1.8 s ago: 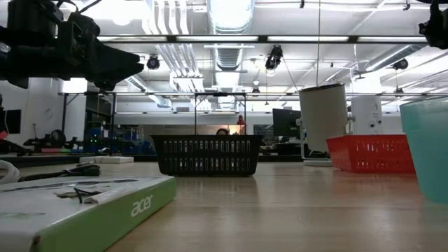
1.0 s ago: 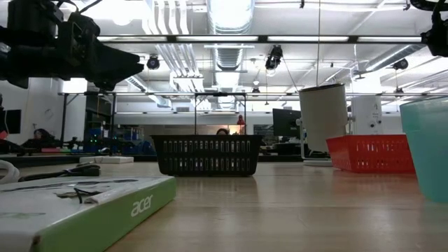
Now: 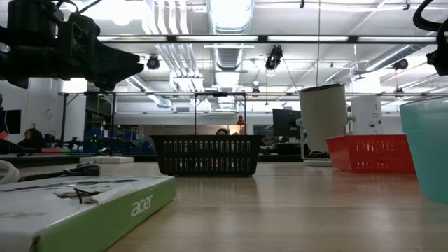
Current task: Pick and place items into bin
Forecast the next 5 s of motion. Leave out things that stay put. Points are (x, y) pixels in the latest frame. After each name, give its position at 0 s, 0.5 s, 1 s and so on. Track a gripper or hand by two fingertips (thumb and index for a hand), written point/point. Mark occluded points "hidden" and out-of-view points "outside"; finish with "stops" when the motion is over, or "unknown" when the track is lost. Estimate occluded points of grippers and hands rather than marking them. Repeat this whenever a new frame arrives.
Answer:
robot's right gripper: outside outside outside outside outside outside (440, 90)/(436, 96) (371, 34)/(365, 42) (349, 32)/(340, 43) (319, 22)/(305, 37) (306, 23)/(292, 34)

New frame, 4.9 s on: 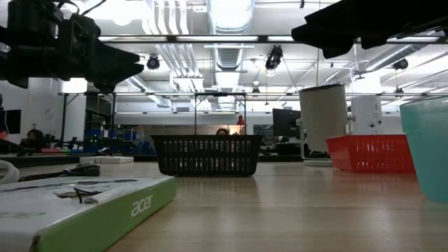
robot's left gripper: (143, 66)/(139, 59) (144, 68)/(139, 61) (150, 87)/(145, 83) (154, 88)/(150, 85) (155, 79)/(152, 76) stops
robot's right gripper: (306, 23)/(292, 35) (301, 29)/(289, 36) (275, 53)/(271, 55) (268, 60)/(266, 61) (259, 68)/(261, 71) (248, 67)/(256, 74) (247, 70)/(259, 79) (237, 85)/(251, 86) (220, 110)/(234, 107) (201, 120)/(212, 121) (209, 119)/(221, 123)

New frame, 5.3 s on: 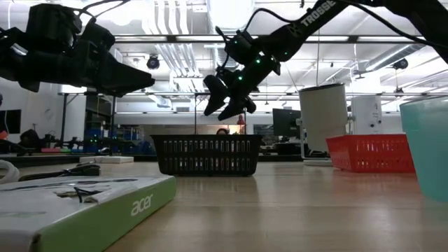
robot's right gripper: (206, 114)/(218, 119) (208, 128)/(219, 129) (207, 144)/(219, 143) (211, 149)/(221, 149) (216, 146)/(224, 145) (213, 134)/(221, 136) (214, 136)/(223, 139) (216, 147)/(224, 148) (215, 148)/(223, 148) (221, 151)/(221, 147) (218, 149)/(213, 144)

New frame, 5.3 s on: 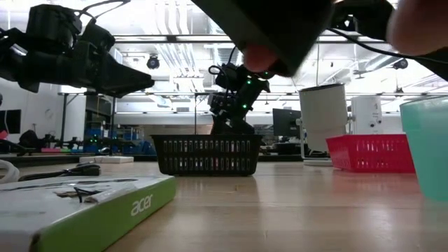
human hand: (399, 43)/(255, 66) (393, 46)/(273, 82) (411, 47)/(306, 97) (417, 44)/(330, 105) (433, 39)/(359, 111) (442, 38)/(372, 111) (447, 39)/(385, 110) (447, 29)/(397, 92) (447, 14)/(406, 70) outside outside
robot's right gripper: (214, 146)/(209, 140) (215, 146)/(210, 140) (216, 146)/(212, 143) (216, 146)/(214, 144) (220, 148)/(219, 147) (220, 148)/(219, 147) (220, 148)/(219, 147) (220, 148)/(220, 148) (221, 142)/(221, 142) (223, 129)/(223, 129) (219, 125)/(219, 125)

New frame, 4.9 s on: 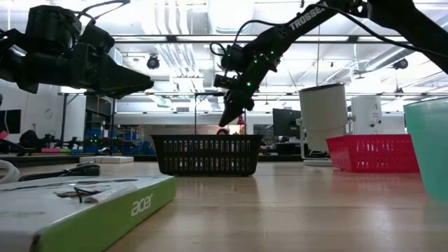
teal plastic container: (430, 147) (430, 147) (430, 147) (435, 145) (442, 142) (443, 130) hidden hidden hidden hidden (445, 114)
human hand: outside (420, 7)/(343, 74) (381, 15)/(318, 120) (405, 38)/(355, 148) (447, 63)/(409, 169) (436, 25)/(347, 121) (436, 19)/(370, 153) (439, 24)/(399, 189) (447, 42)/(377, 170) outside (447, 21)/(436, 71)
robot's right gripper: (219, 125)/(219, 125) (218, 136)/(217, 134) (218, 146)/(216, 144) (218, 146)/(216, 144) (223, 149)/(221, 149) (223, 147)/(222, 145) (220, 151)/(218, 150) (223, 152)/(221, 151) (225, 153)/(223, 152) (230, 157)/(229, 157) (232, 147)/(233, 145)

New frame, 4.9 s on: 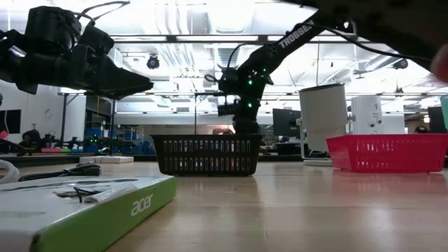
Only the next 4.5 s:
red block: (228, 163) (228, 163) (228, 163) (228, 163) (228, 163) (228, 163) (228, 163) (224, 152) (220, 141) (214, 115)
robot's right gripper: (235, 150)/(234, 148) (230, 145)/(236, 145) (215, 138)/(224, 139) (219, 147)/(229, 147) (219, 149)/(228, 148) (218, 155)/(227, 155) (218, 155)/(225, 156) (219, 156)/(225, 156) (215, 146)/(221, 145) (208, 101)/(213, 100)

